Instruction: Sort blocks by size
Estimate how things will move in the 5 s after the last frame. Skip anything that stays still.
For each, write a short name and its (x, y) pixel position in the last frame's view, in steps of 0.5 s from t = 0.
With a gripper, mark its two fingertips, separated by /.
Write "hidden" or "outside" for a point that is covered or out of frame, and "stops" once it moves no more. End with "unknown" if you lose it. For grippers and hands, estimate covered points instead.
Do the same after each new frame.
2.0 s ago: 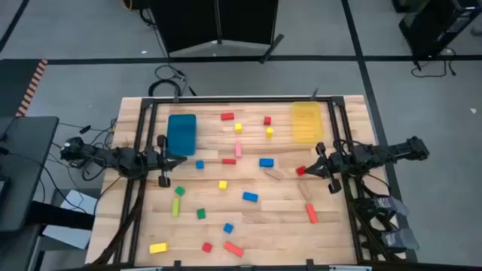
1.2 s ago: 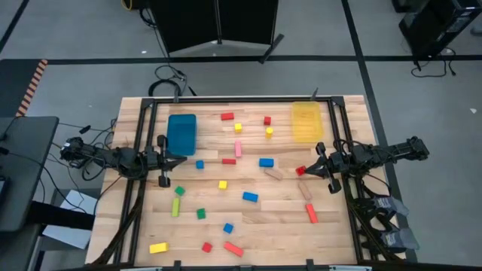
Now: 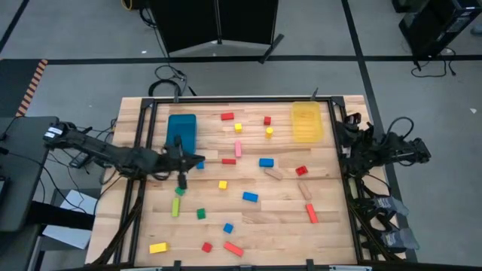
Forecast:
robot's left gripper: (206, 158)/(206, 159) (205, 158)/(207, 168) (202, 158)/(204, 170) (203, 159)/(204, 170) (201, 162)/(202, 172) (214, 159)/(214, 166) (179, 135)/(184, 140) (200, 135)/(207, 148) (223, 149)/(226, 161) (221, 150)/(224, 162) (221, 153)/(224, 165)
robot's right gripper: (332, 124)/(332, 122) (308, 126)/(308, 124) (289, 135)/(289, 133) (287, 135)/(287, 133) (287, 134)/(287, 133) (287, 134)/(288, 133) (285, 140)/(286, 138) (282, 151)/(285, 140) (268, 167)/(270, 154) (267, 173)/(268, 161) (264, 167)/(266, 158)

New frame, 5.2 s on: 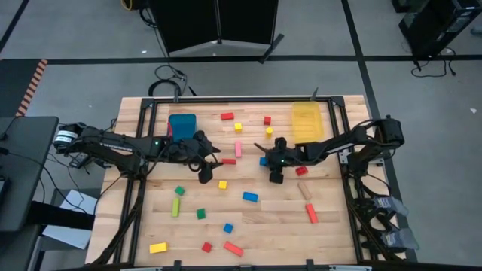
blue rectangular block: (267, 162) hidden hidden hidden hidden (313, 119) stops
small yellow cube: (223, 184) (223, 184) (223, 184) (223, 184) (223, 184) hidden (186, 144) hidden hidden (174, 147) (174, 147)
robot's left gripper: (221, 151)/(224, 163) (222, 152)/(225, 164) (227, 161)/(230, 173) (224, 175)/(223, 189) (225, 181)/(224, 192) (218, 167)/(219, 174) (179, 140)/(184, 144) (183, 136)/(195, 145) (207, 140)/(213, 152) (208, 147)/(212, 159) (208, 147)/(212, 159)
robot's right gripper: (264, 165)/(265, 159) (278, 136)/(281, 130) (310, 116)/(317, 111) (288, 117)/(300, 106) (280, 131)/(288, 119) (277, 155)/(282, 141) (276, 171)/(279, 159) (276, 172)/(279, 159) (270, 144)/(277, 134) (263, 139)/(271, 128) (264, 131)/(268, 126)

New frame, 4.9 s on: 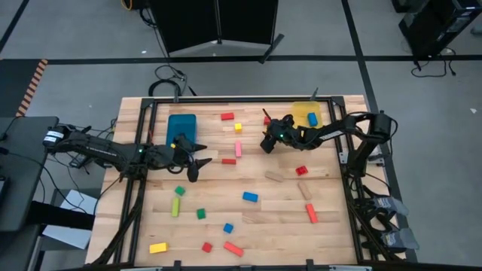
small green cube: (179, 191) (179, 191) (179, 191) hidden hidden hidden hidden hidden hidden hidden (176, 133)
robot's left gripper: (208, 147)/(212, 159) (209, 149)/(214, 160) (215, 156)/(220, 168) (206, 182)/(208, 194) (182, 184)/(183, 196) (179, 185)/(179, 197) (184, 187)/(184, 194) (183, 148)/(187, 154) (178, 132)/(187, 140) (203, 132)/(211, 143) (212, 140)/(217, 152)
robot's right gripper: (263, 133)/(269, 126) (270, 120)/(275, 116) (306, 114)/(312, 111) (285, 121)/(298, 110) (280, 130)/(289, 119) (279, 130)/(288, 119) (279, 130)/(288, 119) (277, 135)/(285, 124) (280, 158)/(284, 144) (297, 176)/(297, 161) (291, 178)/(292, 163)

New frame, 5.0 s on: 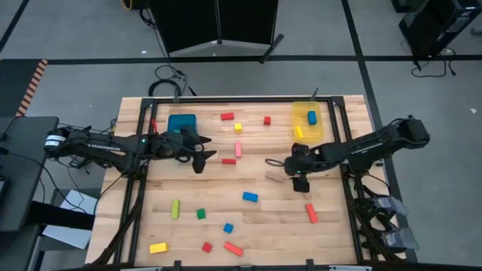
small red cube: hidden hidden hidden hidden (206, 137) (188, 130) (186, 127) stops
robot's left gripper: (212, 140)/(217, 152) (213, 143)/(217, 155) (213, 143)/(217, 155) (209, 132)/(213, 144) (191, 118)/(192, 131) (191, 120)/(192, 132) (192, 121)/(193, 133) (201, 134)/(206, 144) (224, 154)/(227, 166) (230, 157)/(232, 170) (240, 155)/(240, 158)
robot's right gripper: (291, 178)/(292, 163) (302, 177)/(298, 163) (301, 176)/(299, 169) (248, 163)/(248, 156) (198, 139)/(200, 132) (180, 137)/(182, 130) (176, 138)/(181, 124) (212, 130)/(216, 120) (261, 128)/(266, 118) (264, 133)/(269, 123) (273, 134)/(277, 123)

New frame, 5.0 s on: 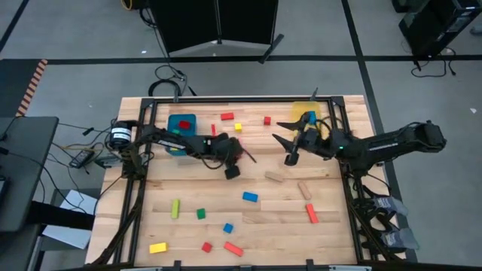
red rectangular block: hidden (283, 125) (306, 120) hidden hidden hidden (312, 129) (312, 129) (312, 129) hidden hidden
robot's left gripper: (240, 155)/(240, 158) (286, 123)/(287, 126) (307, 119)/(309, 121) (308, 110)/(311, 115) (256, 107)/(258, 109) (217, 125)/(218, 128) (210, 134)/(211, 137) (210, 137)/(211, 139) (210, 137)/(211, 140) (203, 130)/(203, 133) (194, 128)/(193, 131)
robot's right gripper: (273, 134)/(277, 123) (290, 137)/(294, 124) (293, 139)/(296, 127) (292, 142)/(295, 130) (278, 145)/(282, 133) (259, 129)/(263, 120) (268, 126)/(270, 115) (267, 128)/(268, 118) (265, 126)/(266, 121) (224, 132)/(226, 127) (188, 139)/(190, 133)

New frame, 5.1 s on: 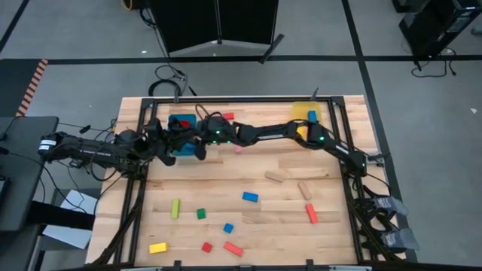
pink rectangular block: (238, 145) (238, 145) (238, 145) hidden hidden hidden hidden (285, 128) (307, 124) hidden (306, 129)
robot's left gripper: (194, 128)/(193, 131) (195, 130)/(194, 133) (209, 134)/(211, 136) (231, 139)/(239, 144) (233, 142)/(245, 147) (234, 144)/(243, 148) (247, 148)/(251, 151) (283, 128)/(286, 131) (307, 125)/(309, 127) (303, 119)/(310, 126) (285, 120)/(288, 124)
robot's right gripper: (184, 140)/(186, 135) (180, 141)/(185, 127) (239, 125)/(245, 116) (272, 129)/(278, 118) (275, 137)/(280, 125) (274, 139)/(279, 126) (274, 140)/(279, 128) (282, 154)/(284, 139) (283, 155)/(285, 140) (283, 159)/(284, 144) (285, 167)/(286, 151)

